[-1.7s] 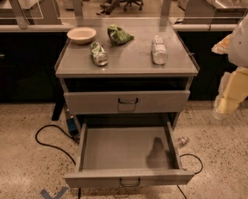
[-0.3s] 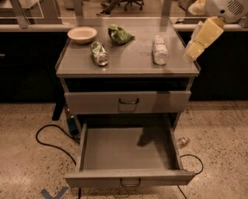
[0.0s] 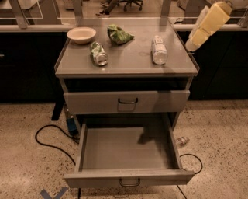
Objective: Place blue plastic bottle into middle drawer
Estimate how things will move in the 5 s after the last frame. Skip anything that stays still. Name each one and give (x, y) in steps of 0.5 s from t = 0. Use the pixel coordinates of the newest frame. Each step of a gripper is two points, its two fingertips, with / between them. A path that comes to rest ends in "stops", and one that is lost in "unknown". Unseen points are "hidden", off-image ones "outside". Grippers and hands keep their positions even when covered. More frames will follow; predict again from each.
robot gripper with yellow fingers: (190, 48)/(193, 0) (188, 45)/(194, 0) (186, 41)/(196, 0) (183, 37)/(197, 0) (181, 32)/(198, 0) (167, 35)/(186, 2) (158, 41)/(178, 12) (149, 47)/(170, 22) (144, 48)/(167, 26) (143, 48)/(167, 25) (143, 42)/(170, 25)

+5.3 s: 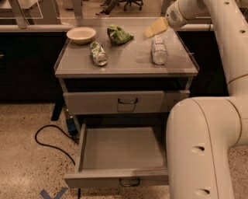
clear plastic bottle with blue-white label: (159, 50) (159, 50) (159, 50) (159, 50) (159, 50) (159, 50) (159, 50) (159, 50) (159, 50) (158, 50) (153, 49)
robot gripper with yellow fingers: (143, 37)/(173, 24) (143, 36)/(173, 25) (142, 32)/(174, 25) (144, 31)/(176, 28) (148, 25)/(182, 35) (148, 21)/(181, 34) (142, 28)/(177, 37) (140, 32)/(175, 40) (135, 44)/(170, 47) (134, 46)/(170, 50) (131, 48)/(167, 53)

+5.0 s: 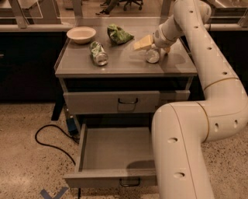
clear plastic bottle with blue-white label: (153, 49) (154, 49) (154, 48) (154, 47) (154, 47) (157, 48) (167, 48) (169, 44) (173, 30) (178, 16) (182, 13)
robot gripper with yellow fingers: (131, 48)/(167, 53) (133, 50)/(166, 53) (139, 52)/(163, 53) (144, 54)/(161, 52) (145, 54)/(161, 52) (148, 54)/(165, 52) (158, 54)/(175, 52) (160, 50)/(178, 47) (163, 36)/(184, 31) (166, 21)/(190, 15) (170, 19)/(196, 12)

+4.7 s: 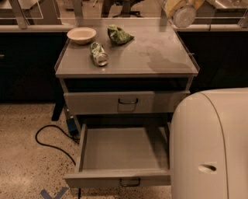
clear plastic bottle with blue-white label: (179, 11) (184, 14) (188, 16) (209, 15) (211, 10) (221, 21) (229, 45) (232, 61) (222, 79) (206, 106) (192, 132)
robot gripper with yellow fingers: (167, 16)/(192, 10) (172, 20)/(198, 13) (176, 23)/(203, 16) (198, 23)/(230, 15) (199, 19)/(233, 10) (210, 30)/(242, 19) (222, 56)/(246, 41) (227, 74)/(246, 58) (215, 92)/(237, 77) (196, 119)/(220, 105) (182, 145)/(204, 132)

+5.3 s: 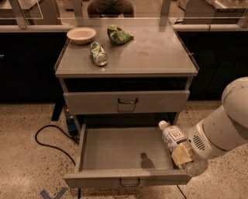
clear plastic bottle with blue-white label: (183, 148) (176, 150) (154, 150) (153, 151) (151, 148) (147, 143) (145, 141) (140, 139) (137, 146) (136, 147) (136, 149)
robot gripper with yellow fingers: (174, 161)/(195, 149) (167, 162)/(186, 151) (147, 161)/(163, 152) (146, 162)/(162, 153) (144, 159)/(159, 150) (140, 153)/(155, 146) (137, 150)/(152, 143) (133, 147)/(148, 141) (130, 152)/(144, 148) (130, 153)/(144, 149) (129, 154)/(143, 151)

